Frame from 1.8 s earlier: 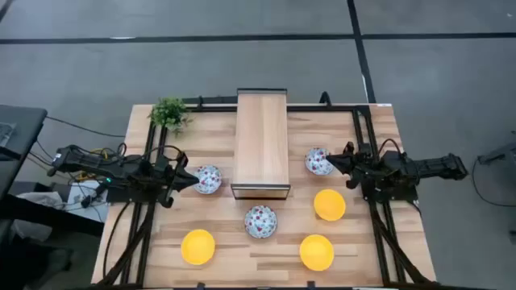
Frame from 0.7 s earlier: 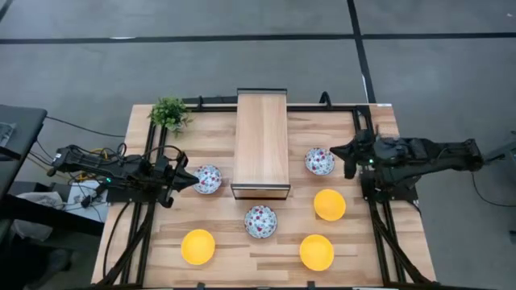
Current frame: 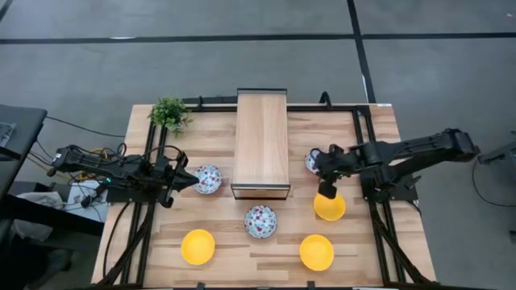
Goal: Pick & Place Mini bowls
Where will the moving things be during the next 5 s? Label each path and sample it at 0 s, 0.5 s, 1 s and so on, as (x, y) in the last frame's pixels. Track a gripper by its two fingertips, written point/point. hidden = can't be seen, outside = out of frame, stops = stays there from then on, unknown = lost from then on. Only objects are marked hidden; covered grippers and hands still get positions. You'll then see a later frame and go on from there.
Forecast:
floral patterned mini bowl: (319, 161) (319, 161) (319, 161) (319, 161) (319, 160) (319, 157) (311, 146) (284, 150) (256, 153) (258, 153) (258, 157)
robot's right gripper: (315, 175)/(315, 175) (316, 178)/(317, 174) (316, 175)/(317, 171) (315, 173)/(316, 170) (315, 170)/(315, 170) (316, 167)/(316, 167) (310, 161)/(310, 161) (285, 169)/(285, 169) (267, 168)/(267, 168) (268, 172)/(268, 172) (267, 175)/(267, 175)

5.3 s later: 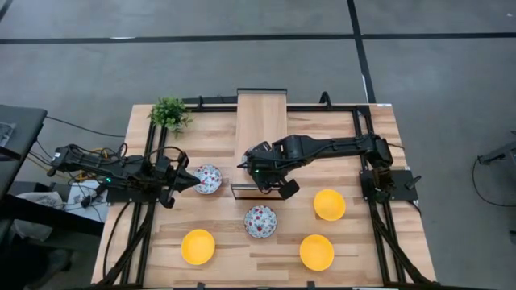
robot's right gripper: (267, 175)/(267, 175) (267, 176)/(267, 174) (267, 175)/(266, 173) (267, 176)/(266, 173) (268, 176)/(266, 173) (270, 176)/(267, 166) (273, 182)/(270, 167) (281, 219)/(277, 204) (281, 242)/(276, 229) stops

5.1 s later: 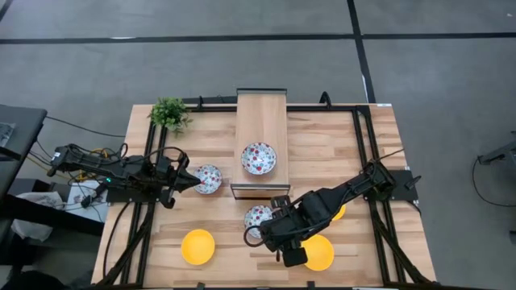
robot's right gripper: (279, 243)/(276, 231) (274, 240)/(271, 229) (267, 240)/(263, 230) (264, 242)/(260, 232) (262, 245)/(259, 236) (260, 246)/(257, 238) (260, 247)/(258, 239) (261, 251)/(259, 242) (266, 257)/(264, 248) (272, 269)/(270, 259) (260, 255)/(260, 247)

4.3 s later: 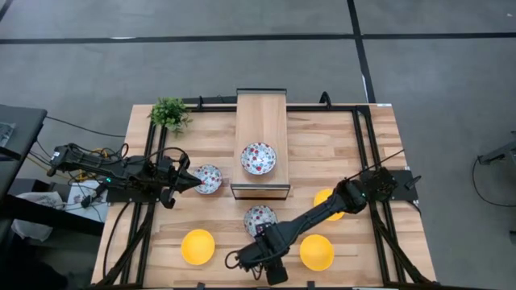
floral patterned mini bowl: (260, 222) (260, 222) (260, 222) (260, 222) (260, 222) (260, 222) hidden (260, 232) (263, 230) (264, 204) (265, 171)
robot's right gripper: (270, 264)/(268, 254) (270, 268)/(269, 259) (253, 241)/(254, 234) (252, 241)/(253, 234) (255, 240)/(257, 233) (256, 237)/(257, 233) (258, 236)/(258, 235) (259, 249)/(259, 249) (256, 251)/(256, 251) (252, 225)/(252, 225) (257, 188)/(257, 188)

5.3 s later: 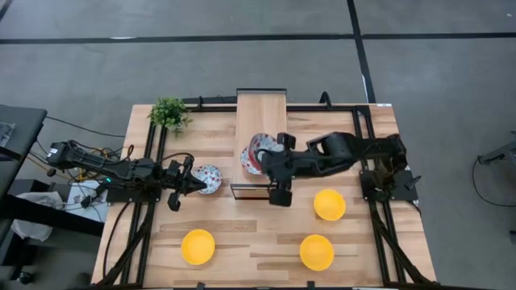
robot's right gripper: (263, 171)/(263, 171) (269, 161)/(269, 161) (263, 167)/(263, 167) (260, 171)/(260, 171) (260, 172)/(260, 171) (260, 172)/(260, 171) (261, 175)/(260, 168) (261, 176)/(260, 171) stops

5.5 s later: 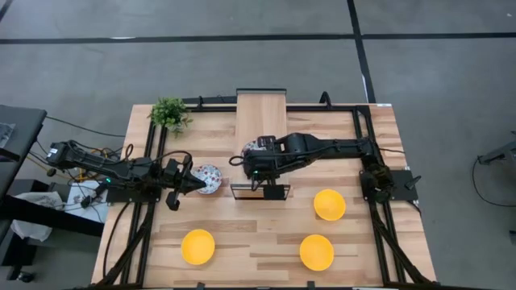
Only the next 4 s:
robot's left gripper: (206, 185)/(206, 185) (206, 185)/(206, 185) (206, 184)/(205, 184) (205, 183)/(204, 183) (208, 181)/(208, 182) (220, 193)/(220, 194) (212, 195)/(212, 195) (208, 197)/(208, 197) (206, 196)/(206, 197)
robot's right gripper: (261, 171)/(261, 171) (287, 141)/(287, 141) (297, 148)/(297, 148) (293, 162)/(293, 162) (300, 160)/(300, 160) (302, 159)/(302, 159) (315, 154)/(315, 154) (330, 146)/(330, 146) (338, 145)/(338, 145)

